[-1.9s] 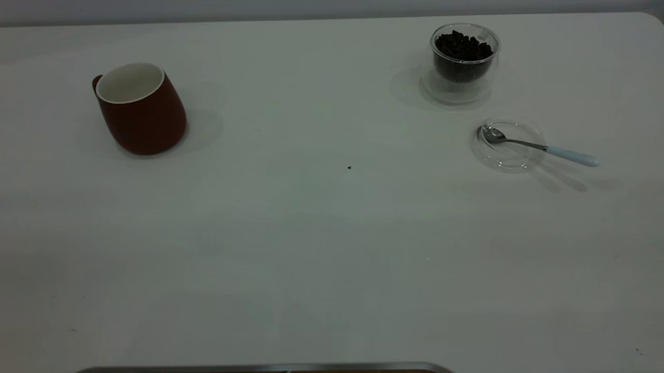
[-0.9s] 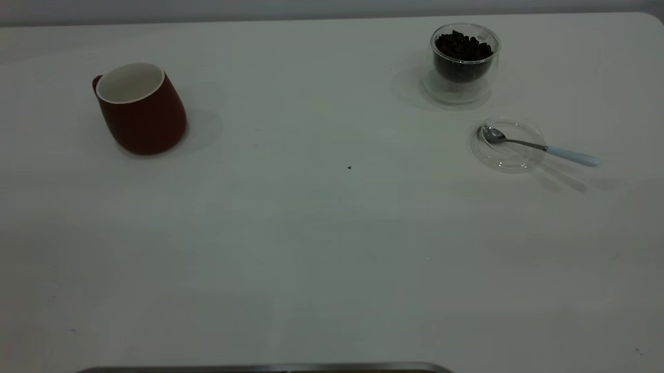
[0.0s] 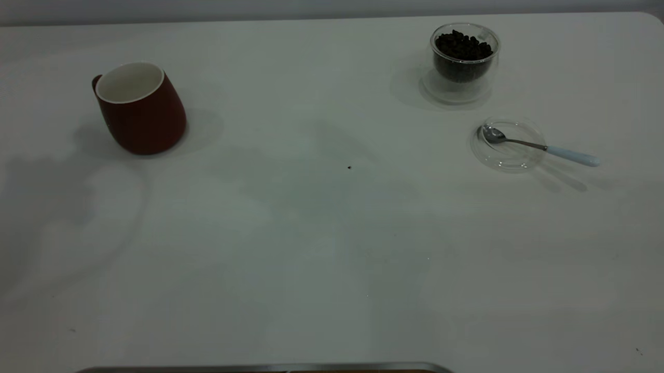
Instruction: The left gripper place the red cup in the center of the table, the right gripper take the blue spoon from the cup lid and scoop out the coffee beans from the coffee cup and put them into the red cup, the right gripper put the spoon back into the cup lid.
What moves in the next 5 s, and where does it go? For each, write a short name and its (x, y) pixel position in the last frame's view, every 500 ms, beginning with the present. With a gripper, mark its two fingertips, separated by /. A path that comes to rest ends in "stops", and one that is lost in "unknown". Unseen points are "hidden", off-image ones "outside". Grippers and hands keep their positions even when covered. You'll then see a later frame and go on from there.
red cup: (141, 108) (141, 108) (141, 108) (141, 108) (205, 106) (278, 109) (314, 111) stops
robot's left gripper: outside outside/(31, 18) (68, 32)/(66, 62) (99, 64)/(90, 94) (155, 80)/(145, 109) (257, 82)/(249, 114) outside/(270, 20) outside outside outside outside

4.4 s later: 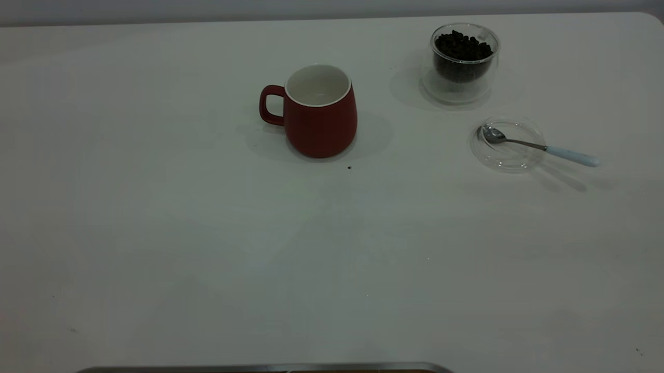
robot's right gripper: outside outside outside outside outside outside outside outside outside (611, 49)/(636, 92) (629, 105)/(643, 150)

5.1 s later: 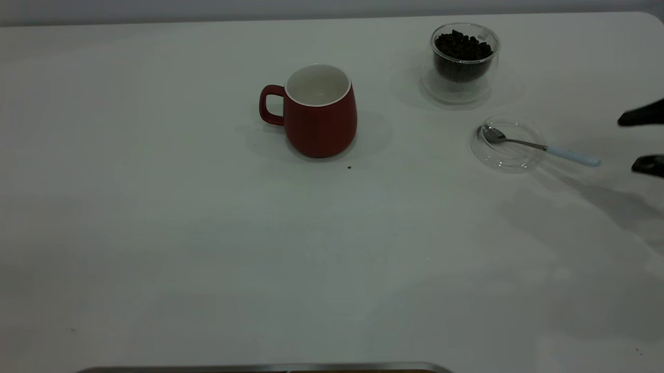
blue-handled spoon: (541, 147) (541, 147) (541, 147) (541, 147) (551, 142) (561, 136) (567, 115) (551, 64) (538, 38) (527, 40) (517, 42)
robot's right gripper: (626, 118)/(638, 162) (605, 134)/(612, 175) (591, 135)/(599, 174) (571, 140)/(579, 173) (574, 153)/(578, 167) (576, 149)/(578, 157) (617, 125)/(620, 133) (598, 62)/(601, 69) (570, 29)/(575, 35) (552, 41)/(557, 46) (541, 44)/(546, 50)

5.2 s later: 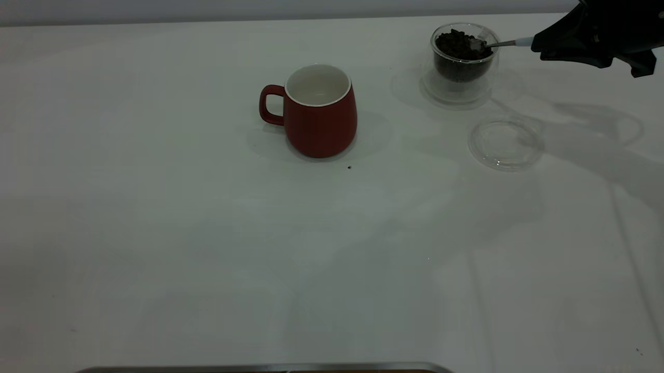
blue-handled spoon: (514, 42) (512, 41) (511, 40) (511, 36) (498, 27) (422, 42) (367, 61) hidden hidden hidden hidden
dark coffee bean: (462, 44) (461, 39) (461, 35) (460, 29) (446, 30) (380, 106) (375, 118) stops
robot's right gripper: (539, 43)/(544, 49) (525, 54)/(529, 60) (532, 46)/(535, 54) (547, 43)/(548, 51) (541, 33)/(541, 41) (460, 47)/(461, 56) (412, 63)/(414, 71) (413, 53)/(416, 58) (416, 61)/(419, 62) outside (590, 69)/(593, 78)

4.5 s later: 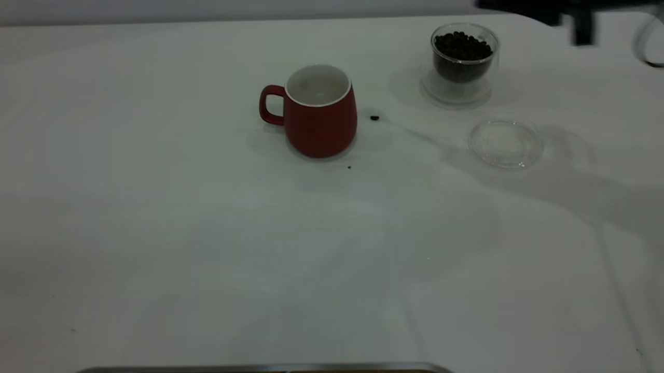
blue-handled spoon: hidden hidden hidden (554, 128) (544, 130) (541, 134) (541, 139) (537, 145) stops
robot's right gripper: outside (594, 71)/(596, 81) (608, 111)/(611, 120) (592, 132)/(594, 141) (578, 136)/(580, 144) (577, 139)/(579, 147) (575, 131)/(580, 153) (573, 142)/(582, 175) (595, 147)/(612, 179) outside outside

